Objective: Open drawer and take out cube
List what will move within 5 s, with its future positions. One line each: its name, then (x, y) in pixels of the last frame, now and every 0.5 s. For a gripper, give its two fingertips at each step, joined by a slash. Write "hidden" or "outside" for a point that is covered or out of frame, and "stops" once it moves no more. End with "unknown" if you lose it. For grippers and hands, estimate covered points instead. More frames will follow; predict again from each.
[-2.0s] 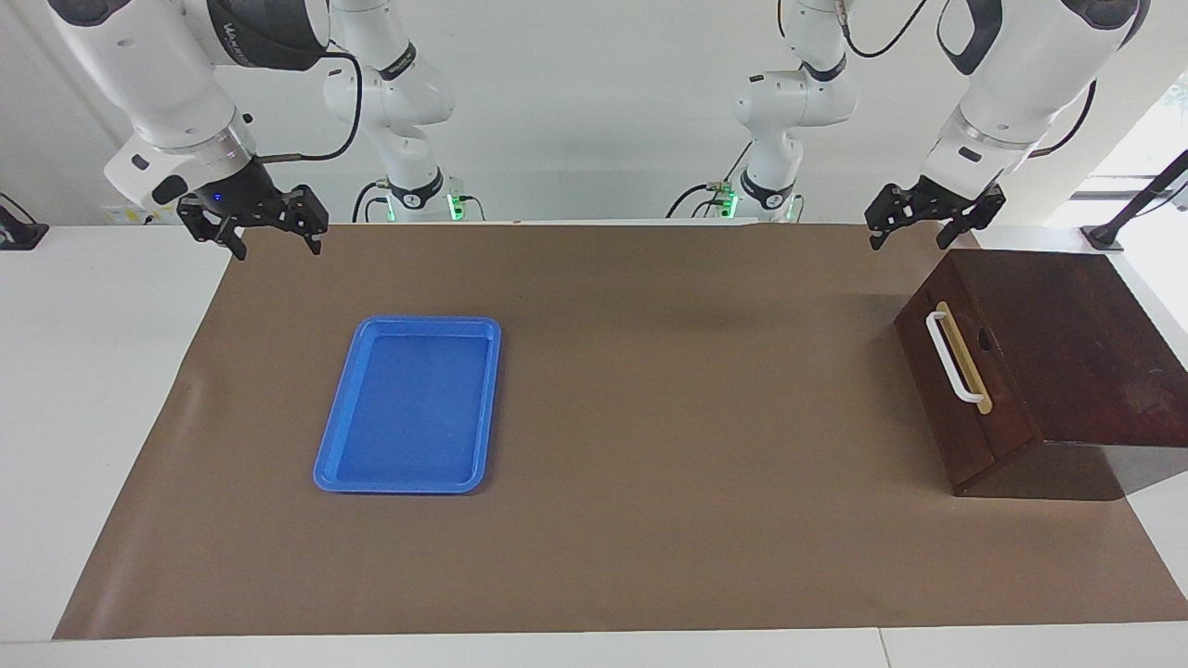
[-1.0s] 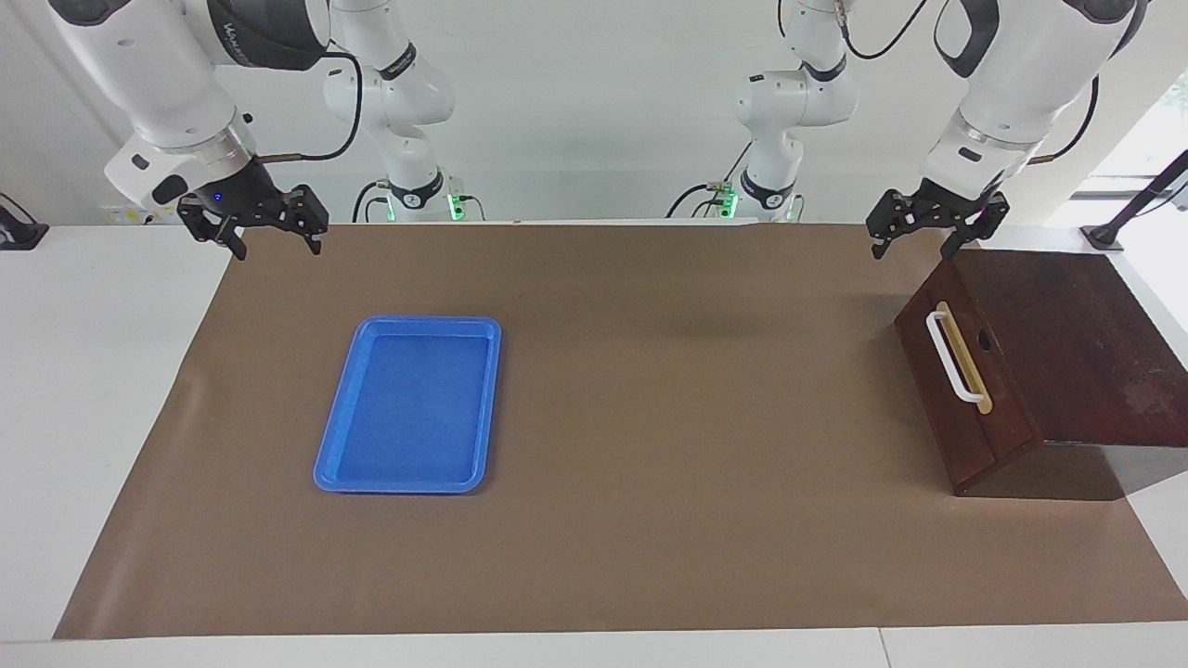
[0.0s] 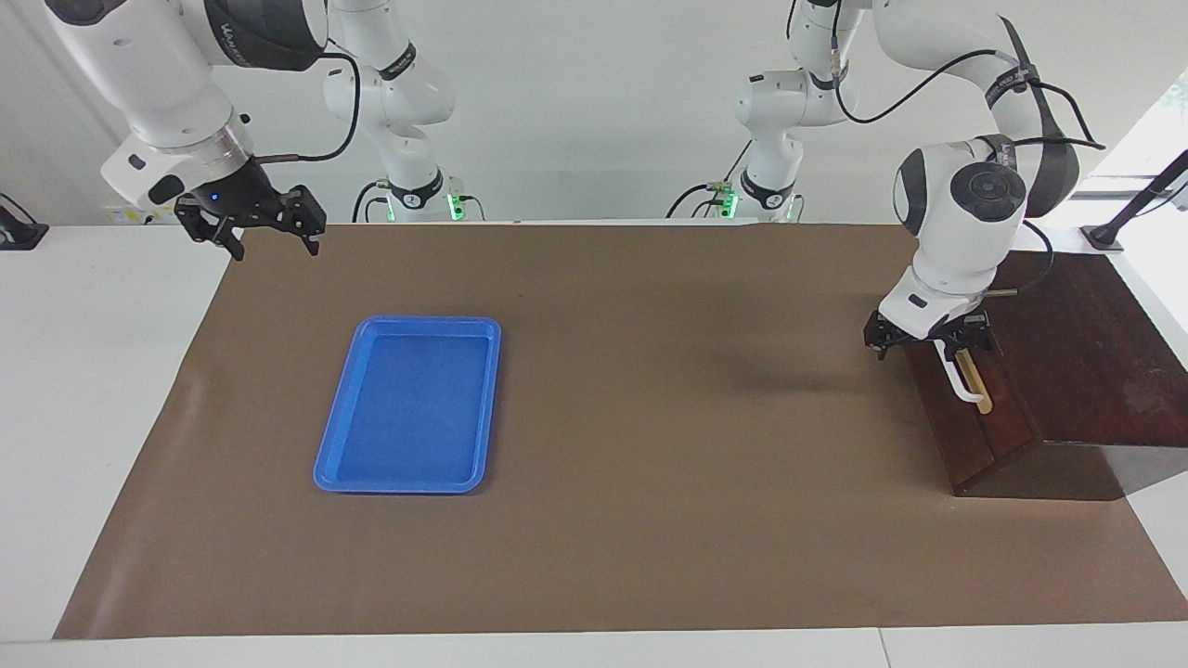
wooden drawer with white handle: (1045, 362) (1045, 362) (1045, 362) (1045, 362) (1045, 362) (1039, 362) (1019, 362) (993, 362) (978, 362) (959, 362) (956, 362)
yellow cube: hidden hidden hidden hidden hidden hidden (989, 354) (971, 353) (960, 353) (939, 353) (936, 353)
robot's left gripper: (885, 355)/(947, 356) (901, 354)/(964, 352) (909, 356)/(973, 351) (904, 367)/(965, 362) (901, 371)/(962, 366) (893, 372)/(954, 369) (869, 371)/(929, 369) (840, 369)/(899, 366) (830, 368)/(888, 365) (809, 367)/(866, 363) (805, 367)/(862, 363)

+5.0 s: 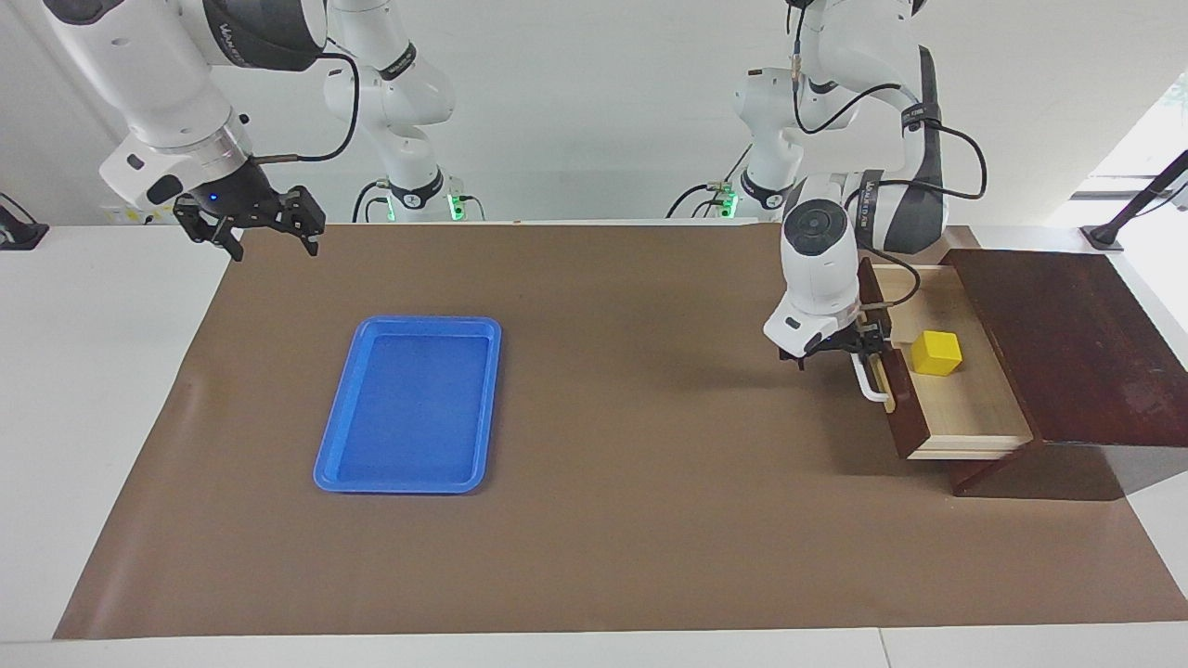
robot's left gripper: (805, 367)/(862, 363) (808, 361)/(865, 360) (810, 346)/(870, 344) (865, 326)/(926, 310) (933, 341)/(951, 296) (966, 354)/(959, 306) (958, 361)/(949, 313) (965, 373)/(955, 325) stops
robot's right gripper: (241, 255)/(311, 251) (241, 255)/(311, 251) (240, 255)/(310, 251) (240, 255)/(309, 251) (241, 256)/(310, 251) (241, 256)/(311, 252) (243, 259)/(312, 254) (247, 259)/(316, 254) (248, 258)/(316, 253) (248, 258)/(316, 253) (270, 260)/(335, 260)

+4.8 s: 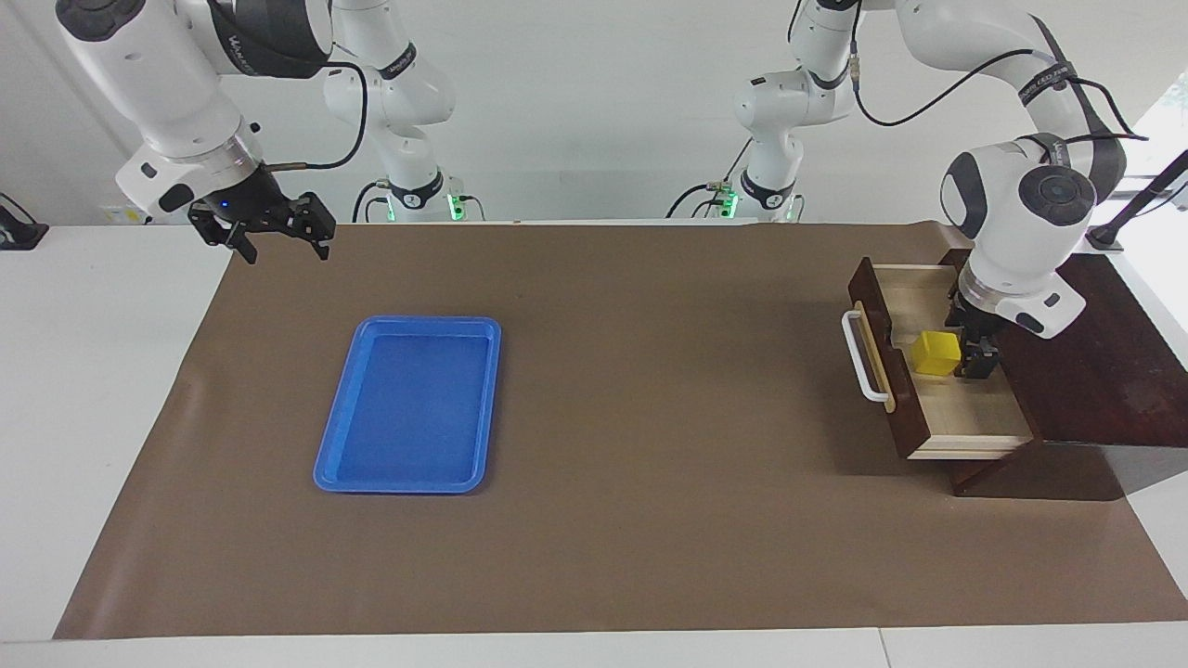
yellow cube: (936, 353) (936, 353) (936, 353) (936, 353) (934, 353) (941, 330) (842, 315) (764, 312) (718, 314) (708, 314) (702, 316)
robot's left gripper: (965, 373)/(955, 327) (965, 372)/(955, 328) (964, 372)/(954, 329) (961, 366)/(955, 338) (958, 367)/(952, 339) (971, 346)/(963, 316) (868, 332)/(866, 302) (790, 329)/(784, 298) (746, 328)/(738, 298) (732, 326)/(724, 296) (729, 330)/(721, 301)
robot's right gripper: (255, 258)/(322, 255) (319, 258)/(377, 264) (340, 258)/(394, 269) (340, 260)/(394, 270) (340, 260)/(394, 270) (342, 259)/(395, 271) (436, 264)/(478, 287) (548, 276)/(578, 310) (606, 282)/(622, 320) (639, 296)/(651, 339) (663, 306)/(669, 353)

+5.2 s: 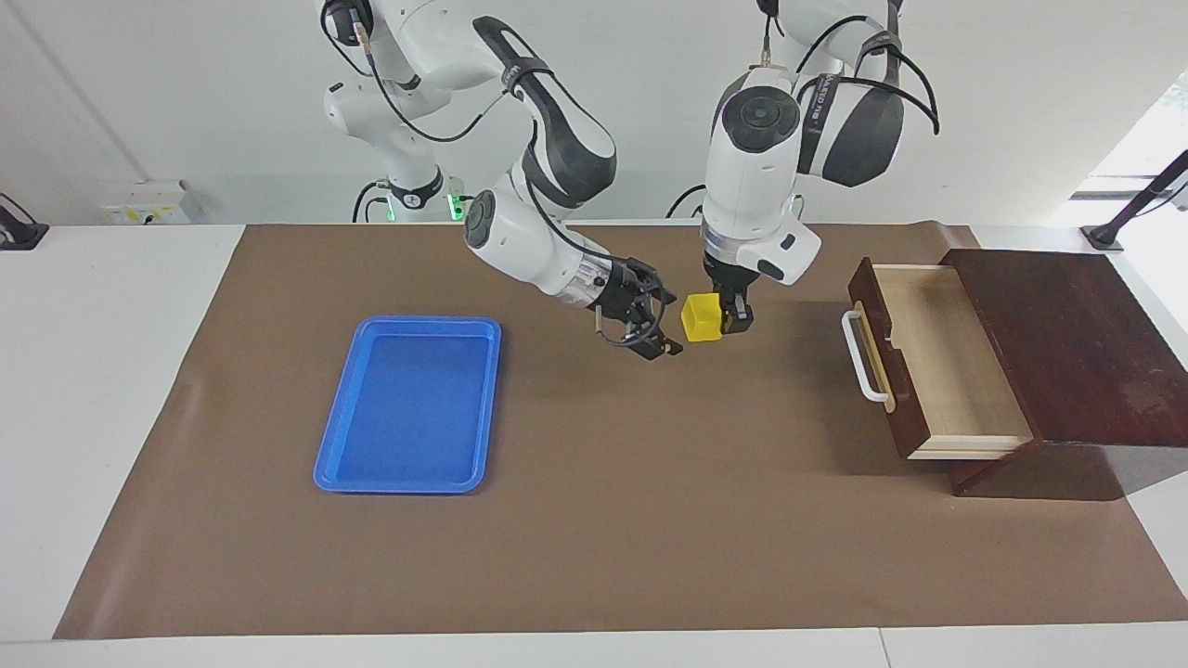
robot's right gripper: (672, 303)/(678, 350) (682, 298)/(688, 344) (678, 303)/(684, 349) (684, 298)/(691, 344) (689, 295)/(696, 340) (694, 306)/(700, 339) stops

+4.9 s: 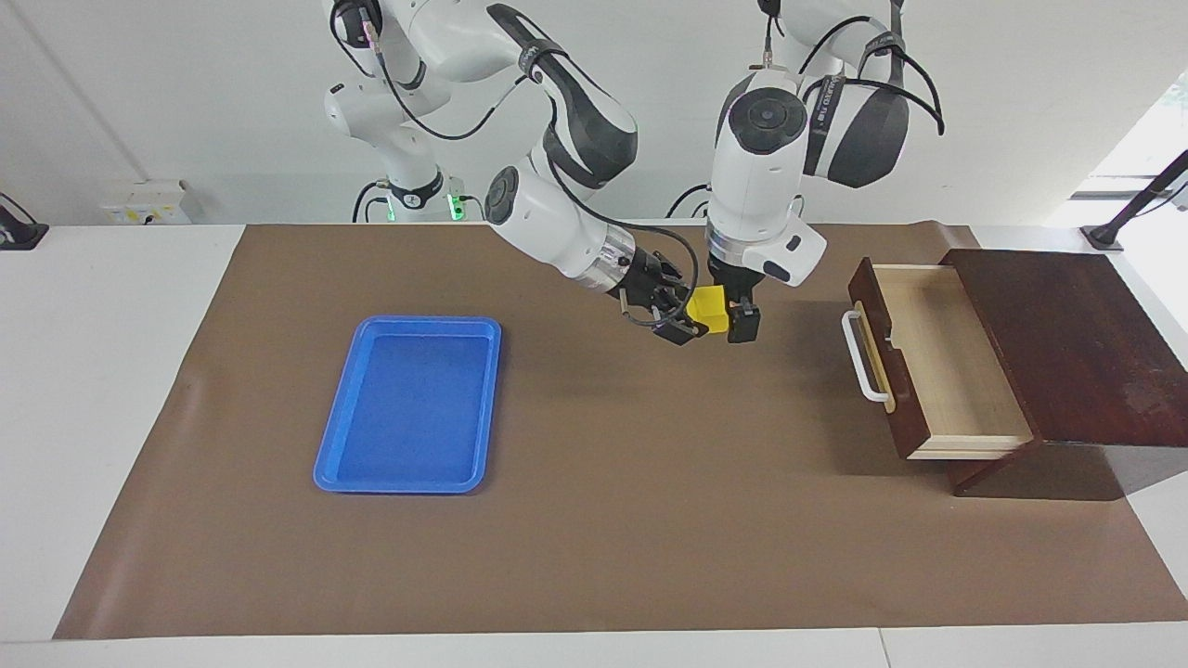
wooden drawer with white handle: (956, 362) (956, 362) (956, 362) (956, 362) (956, 362) (956, 362) (962, 362) (1017, 362) (1039, 362) stops
yellow cube: (707, 310) (686, 323) (639, 347) (525, 374) (441, 386) (412, 382) (405, 384) (418, 386) stops
robot's left gripper: (736, 339)/(722, 291) (745, 343)/(729, 293) (779, 354)/(763, 302) (813, 366)/(802, 313) (852, 381)/(836, 330) (874, 378)/(856, 331) (895, 373)/(880, 326) (959, 371)/(939, 325) (981, 369)/(960, 323) (990, 368)/(967, 322) (991, 367)/(968, 321)
robot's right gripper: (699, 306)/(705, 333) (696, 309)/(701, 336) (631, 341)/(632, 372) (514, 381)/(510, 413) (439, 381)/(435, 411) (405, 377)/(402, 403) (405, 381)/(401, 407) (418, 382)/(414, 408) (417, 380)/(413, 406) (413, 371)/(407, 412) (410, 366)/(405, 406)

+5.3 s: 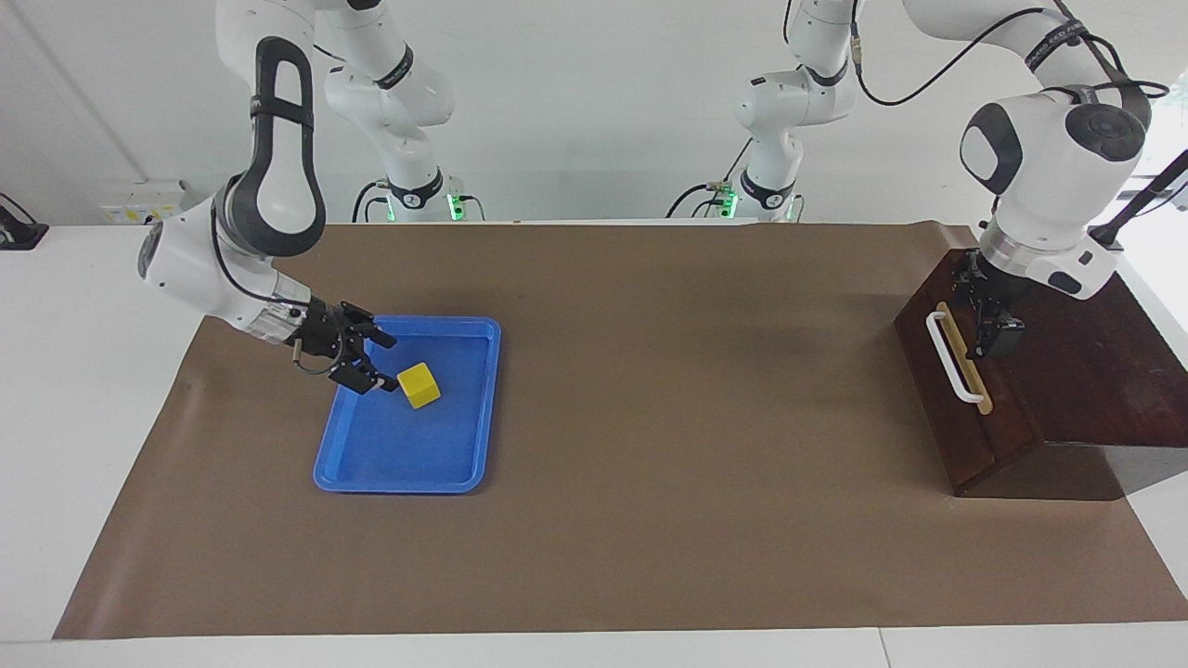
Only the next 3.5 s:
robot's left gripper: (976, 355)/(957, 307) (927, 319)/(923, 273) (922, 296)/(951, 260) (915, 272)/(964, 251) (898, 263)/(952, 251) (900, 259)/(956, 249) (892, 263)/(949, 254) (880, 258)/(939, 254)
robot's right gripper: (393, 346)/(396, 386) (319, 294)/(357, 314) (247, 255)/(312, 248) (227, 237)/(297, 225) (232, 232)/(299, 223) (225, 225)/(291, 226) (210, 243)/(280, 243) (217, 246)/(287, 244)

